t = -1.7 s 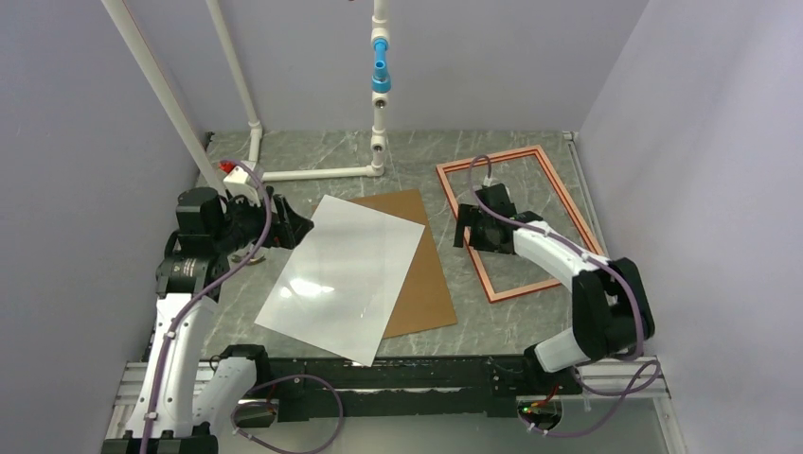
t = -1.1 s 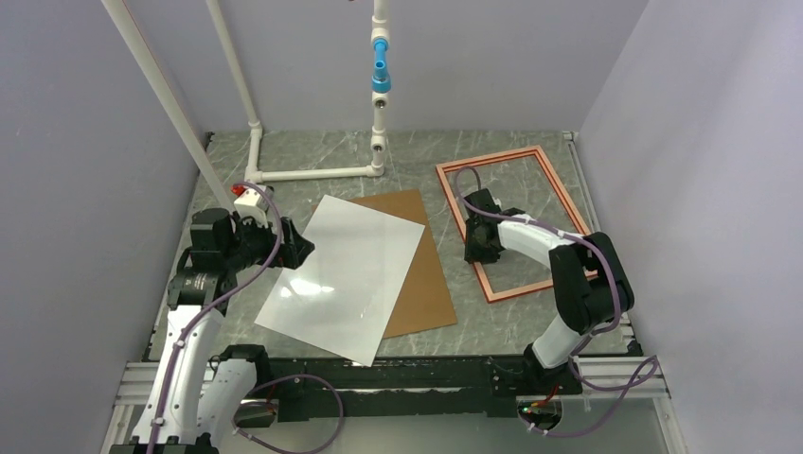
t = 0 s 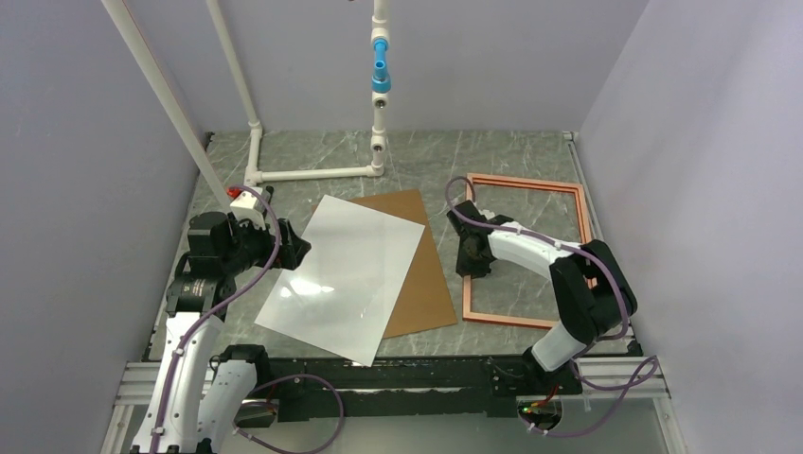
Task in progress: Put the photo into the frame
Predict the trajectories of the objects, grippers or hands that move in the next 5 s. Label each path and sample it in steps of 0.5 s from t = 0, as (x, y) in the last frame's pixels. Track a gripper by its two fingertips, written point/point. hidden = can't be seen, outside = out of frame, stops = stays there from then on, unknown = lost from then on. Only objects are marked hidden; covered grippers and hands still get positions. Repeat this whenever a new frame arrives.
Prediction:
white photo sheet: (344, 277) (344, 277) (344, 277) (344, 277) (344, 277) (344, 277) (344, 277) (344, 277) (347, 276) (354, 278) (368, 281)
clear plastic pane: (345, 272) (345, 272) (345, 272) (345, 272) (345, 272) (345, 272) (345, 272) (345, 272) (348, 272) (356, 272) (370, 275)
robot's left gripper: (276, 238)/(309, 244) (276, 238)/(309, 244) (276, 239)/(309, 244) (275, 239)/(308, 244) (276, 240)/(309, 244) (287, 261)/(318, 256) (269, 283)/(305, 276) (248, 296)/(282, 280) (263, 292)/(295, 276) (286, 283)/(314, 269) (289, 293)/(320, 280)
robot's right gripper: (464, 274)/(471, 275) (463, 274)/(470, 274) (461, 275)/(468, 275) (449, 275)/(476, 272) (431, 263)/(466, 261) (408, 265)/(441, 264) (388, 274)/(417, 276) (366, 283)/(395, 285) (358, 283)/(385, 287) (361, 280)/(389, 285) (389, 266)/(419, 271)

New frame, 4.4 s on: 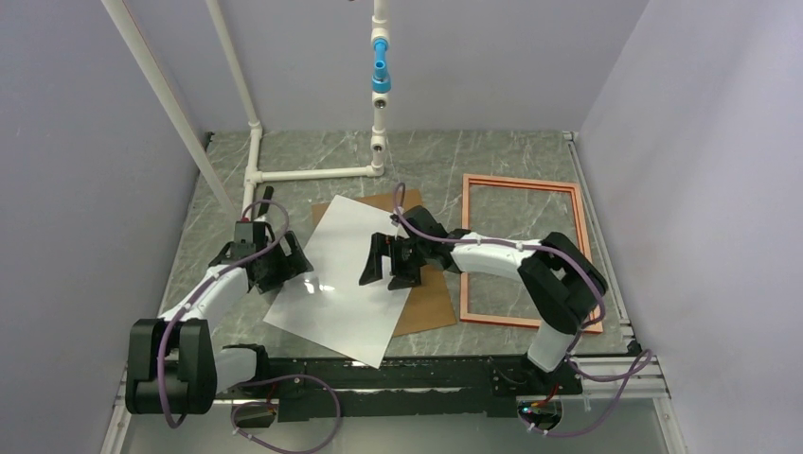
clear plastic pane: (354, 272) (370, 275) (370, 275) (370, 275) (370, 275) (370, 274) (369, 273) (366, 270) (366, 270) (370, 270) (377, 270)
robot's left gripper: (283, 283)/(312, 268) (292, 291)/(323, 278) (283, 305)/(316, 291) (287, 305)/(319, 290) (287, 304)/(319, 290) (288, 304)/(320, 290) (290, 303)/(321, 289) (290, 303)/(322, 290) (292, 304)/(323, 290) (294, 301)/(324, 288) (311, 297)/(341, 287)
robot's right gripper: (360, 282)/(387, 287) (384, 268)/(413, 272) (410, 286)/(439, 293) (416, 329)/(442, 340) (403, 323)/(425, 336) (401, 317)/(419, 332) (399, 310)/(415, 322) (391, 303)/(407, 317) (397, 298)/(403, 302) (414, 295)/(414, 295) (452, 297)/(452, 297)

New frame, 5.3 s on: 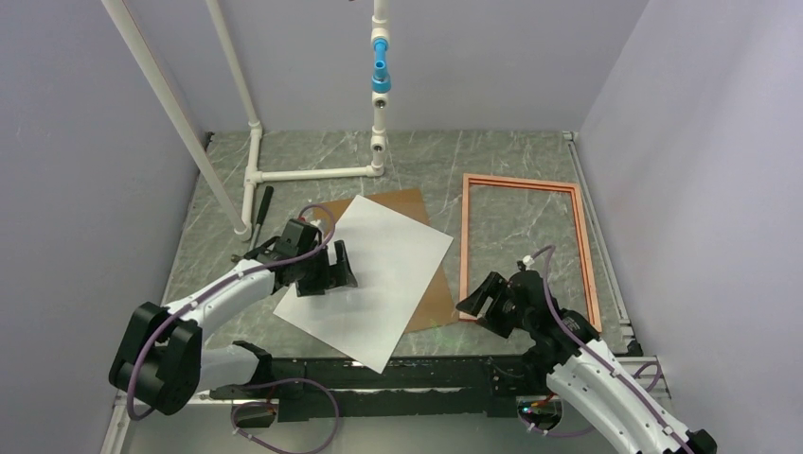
white photo sheet: (366, 280) (366, 280) (366, 280) (366, 278) (382, 269) (385, 268) (386, 268) (389, 268) (392, 267) (394, 267) (400, 266)
brown backing board: (383, 263) (383, 263) (383, 263) (383, 262) (397, 257) (401, 254) (404, 253) (406, 253) stops
clear plastic pane: (381, 271) (381, 271) (381, 271) (383, 270) (400, 262) (405, 260) (407, 259) (408, 258) (405, 258) (406, 257) (420, 252)
robot's left gripper: (325, 291)/(355, 283) (318, 294)/(350, 286) (320, 288)/(352, 280) (323, 280)/(354, 273) (340, 269)/(368, 263) (341, 268)/(370, 262) (344, 268)/(373, 263) (346, 268)/(374, 263) stops
robot's right gripper: (459, 305)/(478, 320) (459, 294)/(489, 311) (452, 266)/(480, 279) (446, 266)/(473, 278) (443, 263)/(469, 274) (470, 249)/(498, 264) (458, 247)/(481, 262) (454, 239)/(472, 252) (450, 245)/(462, 258) (449, 250)/(455, 257) (451, 253)/(451, 253)

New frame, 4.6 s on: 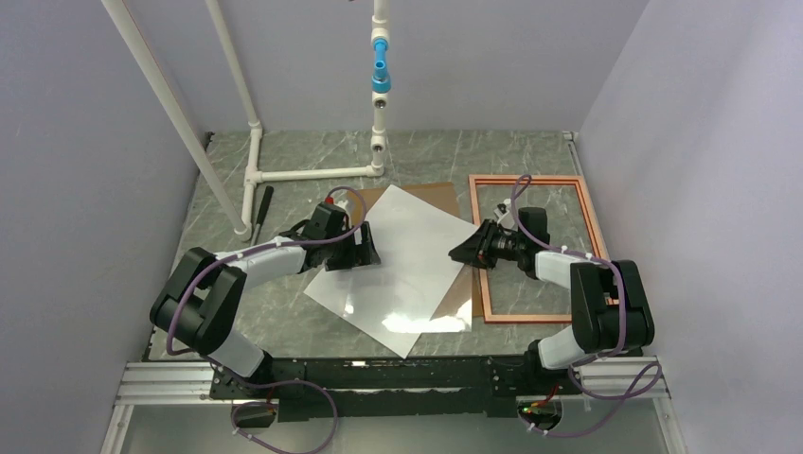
wooden picture frame: (538, 247) (539, 247) (540, 247) (540, 247) (540, 247) (536, 247) (522, 250) (507, 254) (499, 257) stops
white photo sheet: (394, 267) (402, 266) (406, 265) (406, 265) (406, 265) (404, 264) (390, 261) (375, 259) (368, 257) stops
brown backing board: (413, 253) (412, 254) (412, 255) (412, 255) (412, 255) (409, 255) (397, 253) (384, 252) (375, 252) stops
clear plastic pane: (406, 257) (425, 249) (458, 243) (504, 241) (525, 243) (525, 243) (517, 244) (508, 246) (502, 248) stops
robot's left gripper: (352, 266)/(380, 262) (350, 267)/(379, 263) (365, 251)/(394, 252) (427, 251)/(456, 259) (488, 255)/(499, 259) (493, 268)/(494, 268) (471, 266)/(471, 266) (449, 273)/(449, 273) (444, 268)/(462, 265) (448, 220)/(481, 224) (434, 242)/(463, 259)
robot's right gripper: (449, 253)/(451, 256) (455, 244)/(455, 244) (490, 205)/(490, 205) (552, 201)/(553, 201) (579, 207)/(579, 207) (580, 206)/(581, 206) (573, 205)/(574, 205) (564, 205)/(565, 205) (557, 205)/(558, 205) stops

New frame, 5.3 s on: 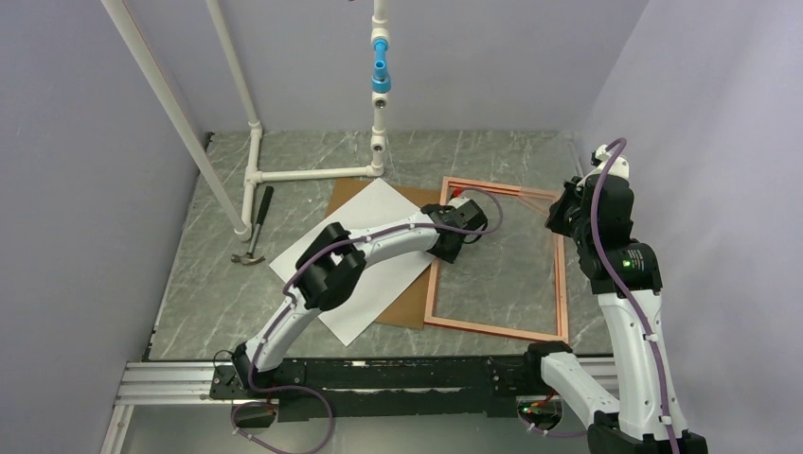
wooden picture frame: (498, 257) (472, 260) (459, 263) (457, 263) (461, 262) (468, 260) stops
white photo sheet: (364, 256) (339, 258) (331, 258) (330, 258) (338, 261) (343, 262) (334, 260) (328, 260) stops
brown backing board: (374, 252) (345, 252) (328, 252) stops
clear plastic pane: (499, 248) (482, 252) (471, 255) stops
robot's left gripper: (419, 243)/(440, 254) (385, 242)/(413, 250) (369, 246)/(398, 246) (360, 245)/(391, 239) (375, 259)/(402, 250) (387, 271)/(416, 264) (365, 252)/(391, 238) (359, 251)/(384, 240) (394, 254)/(419, 254) (405, 265)/(406, 265) (410, 273)/(411, 273)
robot's right gripper: (554, 207)/(555, 207) (551, 207)/(552, 207) (546, 208)/(546, 208) (538, 211)/(539, 211) (532, 216)/(532, 216) (528, 218)/(529, 219) (527, 219)/(527, 219) (518, 218)/(519, 218) (510, 215)/(510, 215) stops

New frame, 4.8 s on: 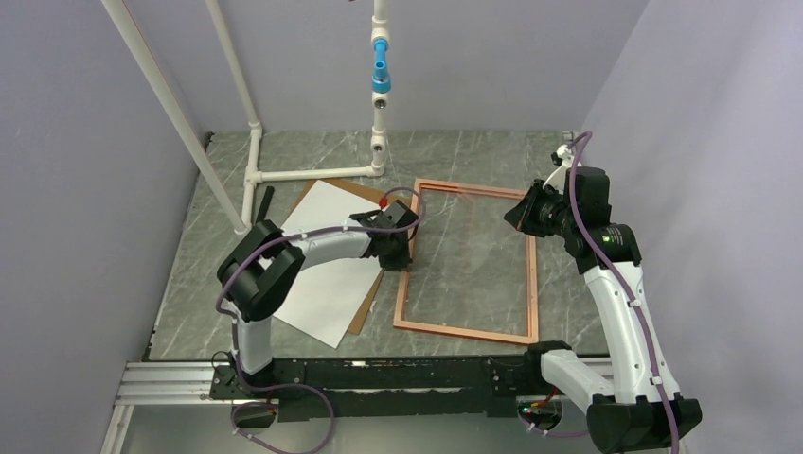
robot's left gripper: (406, 270)/(407, 269) (409, 278)/(420, 275) (403, 267)/(430, 261) (384, 269)/(408, 263) (386, 278)/(406, 272) (394, 277)/(412, 274) (400, 276)/(415, 272) stops
robot's right gripper: (507, 215)/(507, 216) (505, 216)/(505, 216) (502, 216)/(503, 216) (491, 205)/(491, 205) (493, 191)/(494, 191) (507, 202)/(507, 203) (503, 217)/(503, 217) (501, 221)/(501, 221) (503, 214)/(504, 214) (504, 210)/(505, 210) (503, 206)/(504, 206)

